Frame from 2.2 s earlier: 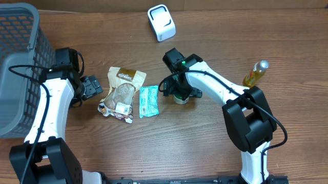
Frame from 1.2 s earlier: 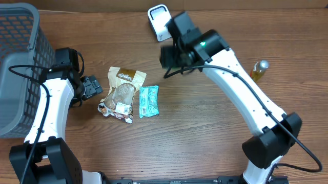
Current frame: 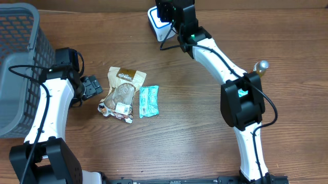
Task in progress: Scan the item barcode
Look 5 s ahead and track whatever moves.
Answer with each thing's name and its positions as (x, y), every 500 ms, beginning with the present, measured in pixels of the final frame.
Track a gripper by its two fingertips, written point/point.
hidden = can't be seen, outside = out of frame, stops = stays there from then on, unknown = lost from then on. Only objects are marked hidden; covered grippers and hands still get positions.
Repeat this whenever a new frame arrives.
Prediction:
small jar with green lid: hidden (161, 5) (160, 7) (160, 7) (162, 3) (175, 5) (205, 45) (216, 86) (218, 95) (221, 101) (221, 101)
robot's right gripper: (160, 1)/(174, 1) (155, 6)/(168, 5) (155, 9)/(167, 8) (155, 10)/(167, 9) (154, 4)/(167, 3) outside (204, 53)/(221, 54) (209, 86)/(224, 86) (214, 103)/(228, 102) (208, 85)/(233, 85) (199, 81)/(205, 82)

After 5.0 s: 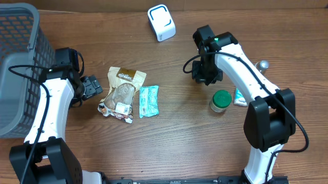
small jar with green lid: (221, 101) (227, 105) (234, 109) (238, 112) stops
teal soft packet: (149, 101) (149, 101) (149, 101) (149, 101) (157, 98) (167, 93) stops
robot's right gripper: (199, 81)/(205, 82) (220, 107)/(227, 107) (189, 97)/(197, 97) (147, 89)/(161, 86) (156, 92)/(156, 92) (165, 86)/(179, 86) (166, 92)/(166, 92) (166, 101)/(166, 101) (155, 86)/(155, 86) (163, 84)/(163, 84) (161, 84)/(161, 84)

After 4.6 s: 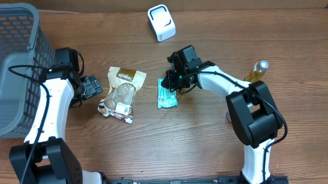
robot's right gripper: (164, 85)/(164, 85) (160, 85)/(160, 85) (171, 91)/(171, 91) (182, 92)/(182, 92) (170, 105)/(170, 105) (185, 87)/(185, 87) (177, 104)/(177, 104) (173, 106)/(173, 106) (165, 96)/(165, 96) (168, 105)/(168, 105) (161, 87)/(163, 87)

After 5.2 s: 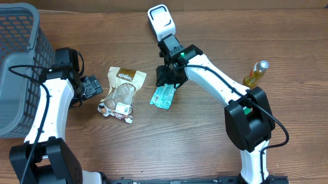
robot's right gripper: (159, 81)/(172, 79) (158, 80)/(180, 76) (158, 79)/(180, 76) (158, 79)/(180, 76) (158, 79)/(180, 76) (156, 76)/(178, 72) (175, 75)/(188, 72) (171, 83)/(181, 80) (169, 89)/(174, 87) (164, 86)/(175, 83) (166, 86)/(175, 84)

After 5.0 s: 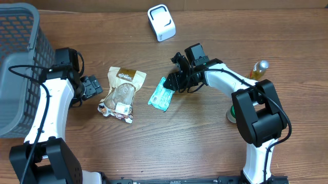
teal soft packet: (163, 94) (160, 96) (157, 98) (157, 98) (156, 97) hidden hidden hidden (162, 14) (163, 21) (161, 22)
robot's right gripper: (166, 86)/(175, 84) (168, 89)/(172, 88) (164, 91)/(172, 89) (161, 91)/(169, 91) (165, 90)/(166, 90) (171, 79)/(171, 79) (171, 25)/(171, 25) outside (165, 14)/(165, 14) (159, 25)/(159, 25) (158, 27)/(158, 27)

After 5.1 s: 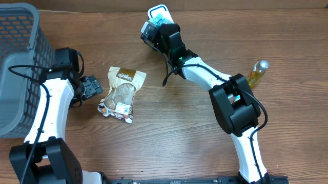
teal soft packet: (160, 22) (160, 21) (187, 80) (194, 92) (199, 100) (199, 100) (205, 98) (214, 94) (217, 91) (219, 91) (228, 91)
robot's right gripper: (158, 29)/(158, 29) (158, 24)/(158, 24) (185, 35)/(185, 35) (201, 85)/(209, 83) (176, 73)/(197, 75) (172, 94)/(174, 94) (183, 106)/(185, 107) (210, 101)/(214, 102) (192, 77)/(196, 77) (205, 87)/(212, 88) (206, 86)/(214, 88)

